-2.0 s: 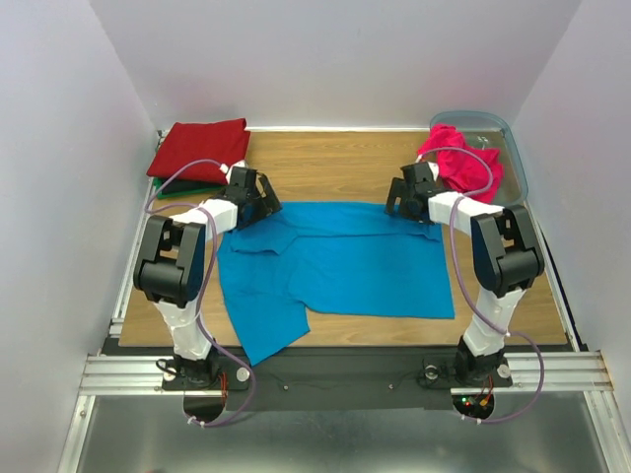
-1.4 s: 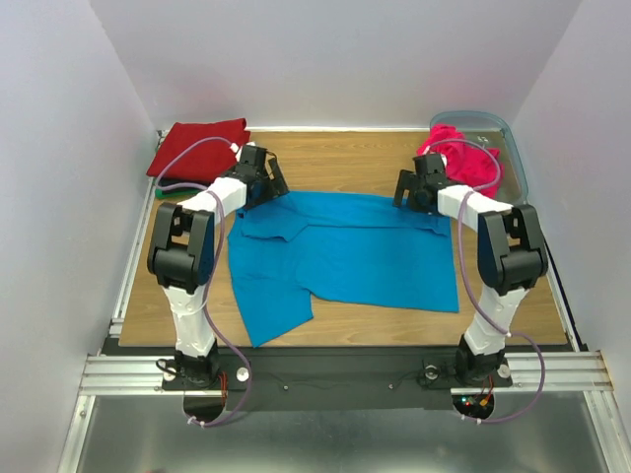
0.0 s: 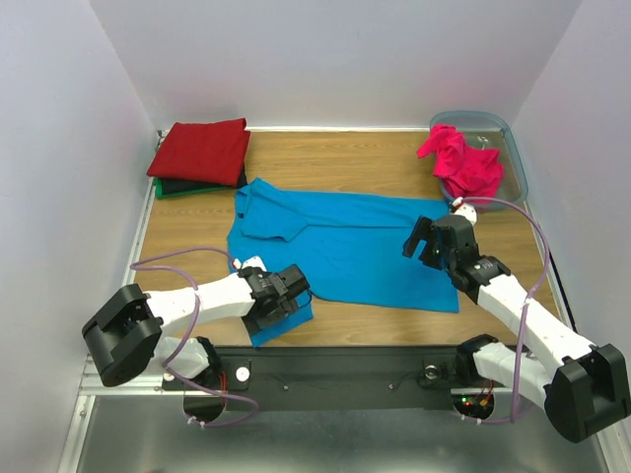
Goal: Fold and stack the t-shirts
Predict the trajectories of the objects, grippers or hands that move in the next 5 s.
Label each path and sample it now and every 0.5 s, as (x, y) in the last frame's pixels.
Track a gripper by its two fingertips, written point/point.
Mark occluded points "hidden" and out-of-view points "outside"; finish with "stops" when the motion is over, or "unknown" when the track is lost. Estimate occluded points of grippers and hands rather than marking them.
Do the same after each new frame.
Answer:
blue t-shirt: (333, 254) (333, 253) (333, 252) (333, 251) (335, 250) (336, 248) (337, 242) (336, 233) (335, 227) stops
robot's left gripper: (260, 327)/(287, 312) (265, 326)/(275, 322) (271, 321)/(271, 321) (276, 311)/(276, 311) (278, 304)/(278, 304) (279, 291)/(279, 291) (277, 266)/(277, 266) (266, 228)/(266, 228) (260, 209)/(260, 209) (241, 199)/(267, 187) (260, 227)/(286, 216)
robot's right gripper: (405, 244)/(435, 255) (410, 248)/(440, 260) (425, 261)/(452, 280) (423, 281)/(446, 306) (430, 287)/(447, 311) (436, 292)/(436, 292) (436, 269)/(436, 269) (429, 242)/(429, 242) (431, 227)/(431, 227) (421, 208)/(448, 223) (386, 226)/(414, 236)

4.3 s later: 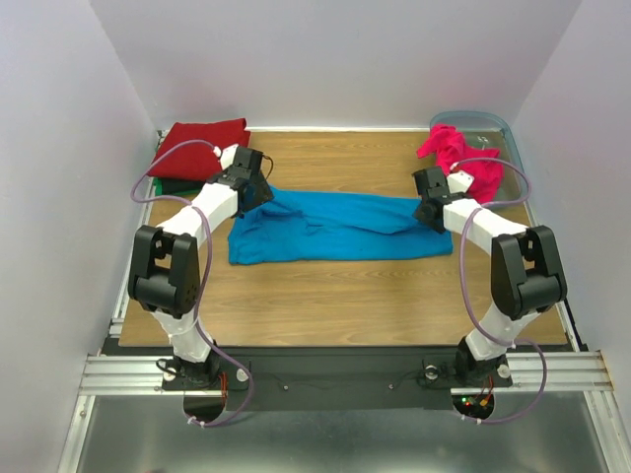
blue t-shirt: (335, 226) (335, 226) (335, 226) (339, 224) (359, 229) (338, 247) (332, 248) stops
robot's left gripper: (241, 209)/(265, 198) (252, 217)/(278, 205) (262, 234)/(288, 223) (263, 228)/(289, 216) (299, 182)/(323, 173) (321, 172)/(344, 163) (315, 164)/(336, 151) (299, 197)/(325, 187) (292, 304)/(320, 299) (298, 324)/(318, 320) (304, 334)/(304, 334)
robot's right gripper: (425, 216)/(440, 225) (411, 212)/(439, 227) (373, 209)/(400, 219) (390, 205)/(417, 217) (383, 255)/(410, 268) (314, 320)/(342, 316) (327, 313)/(356, 310) (355, 313)/(386, 316) (360, 327)/(389, 330) (358, 332)/(386, 334) (359, 333)/(383, 334)

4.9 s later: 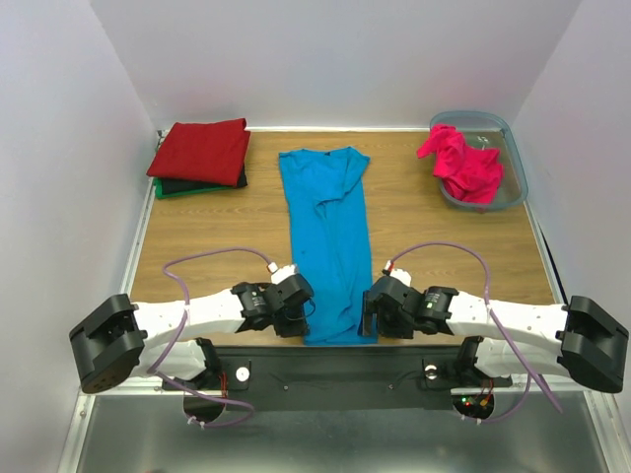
blue t-shirt: (330, 243) (325, 250) (325, 245) (324, 239) (323, 230) (323, 219) (323, 212) (322, 210) (320, 208) stops
robot's left gripper: (305, 332)/(308, 331) (292, 342)/(292, 342) (295, 344)/(295, 344) (298, 339)/(298, 339) (292, 282)/(292, 282) (287, 237)/(287, 237) (288, 215)/(289, 214) (265, 234)/(291, 220) (250, 280)/(276, 265) (255, 278)/(280, 263) (280, 263)/(286, 259)
robot's right gripper: (358, 333)/(385, 335) (363, 336)/(374, 338) (362, 354)/(370, 355) (358, 338)/(358, 338) (357, 286)/(357, 286) (364, 233)/(364, 233) (360, 210)/(364, 211) (332, 220)/(358, 224) (298, 213)/(323, 214) (325, 190)/(352, 193) (350, 263)/(369, 268)

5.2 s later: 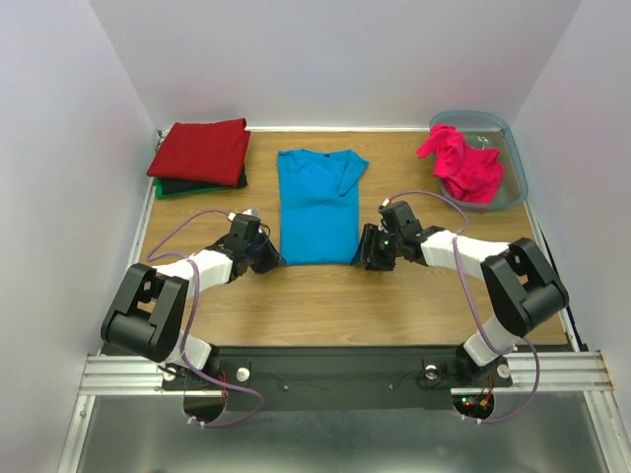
blue t-shirt: (319, 205) (323, 224) (327, 239) (328, 229) (327, 223) (327, 219) (327, 216) (327, 213) (324, 213) (319, 214) (319, 216)
robot's left gripper: (283, 262)/(284, 261) (286, 269)/(286, 269) (297, 290)/(297, 290) (289, 235)/(289, 235) (282, 202)/(282, 202) (281, 193)/(293, 187) (274, 205)/(299, 194) (276, 212)/(301, 202) (284, 206)/(298, 201) (292, 205)/(292, 205) (292, 205)/(292, 205)
robot's right gripper: (349, 265)/(363, 269) (355, 269)/(355, 269) (366, 282)/(366, 282) (362, 220)/(362, 220) (363, 195)/(363, 195) (358, 183)/(366, 186) (351, 188)/(377, 195) (342, 206)/(363, 209) (345, 203)/(345, 203) (338, 202)/(338, 202) (340, 208)/(359, 213)

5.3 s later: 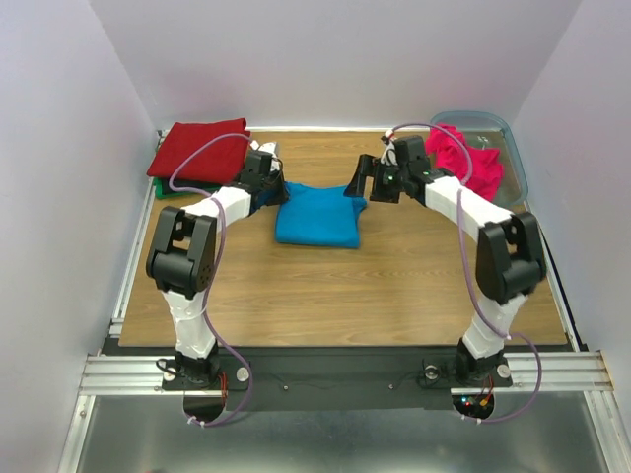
blue t-shirt: (318, 216) (279, 192) (237, 145) (223, 137) (210, 147) (202, 152) (200, 152) (198, 152) (196, 152) stops
robot's left gripper: (287, 197)/(287, 197) (261, 159)/(261, 159) (232, 102)/(232, 102) (217, 91)/(217, 91) (198, 116)/(198, 116) (161, 130)/(191, 132) (167, 115)/(199, 112) (222, 137)/(251, 140) (213, 147)/(232, 149) (213, 146)/(214, 146) (213, 145)/(214, 145)
robot's right gripper: (344, 195)/(367, 199) (380, 225)/(408, 231) (392, 223)/(422, 231) (393, 224)/(423, 232) (394, 228)/(424, 236) (394, 235)/(424, 242) (396, 232)/(426, 240) (398, 240)/(428, 248) stops

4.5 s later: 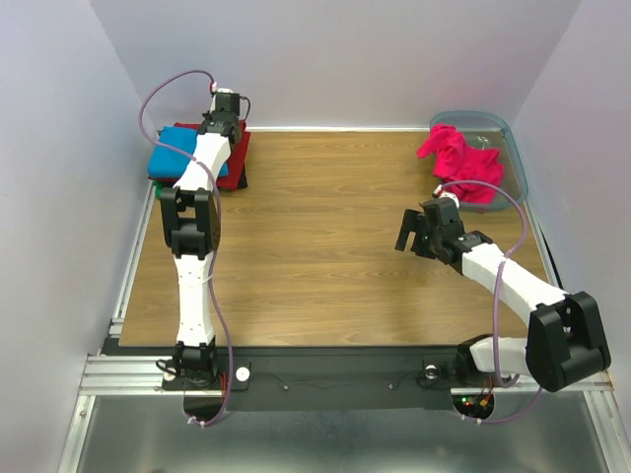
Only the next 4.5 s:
robot's left gripper: (211, 145)/(212, 145) (215, 147)/(216, 147) (212, 145)/(231, 147) (207, 129)/(237, 130) (212, 146)/(240, 146) (217, 147)/(220, 147) (213, 145)/(216, 146) (219, 153)/(230, 154) (228, 139)/(252, 137) (215, 128)/(215, 128)

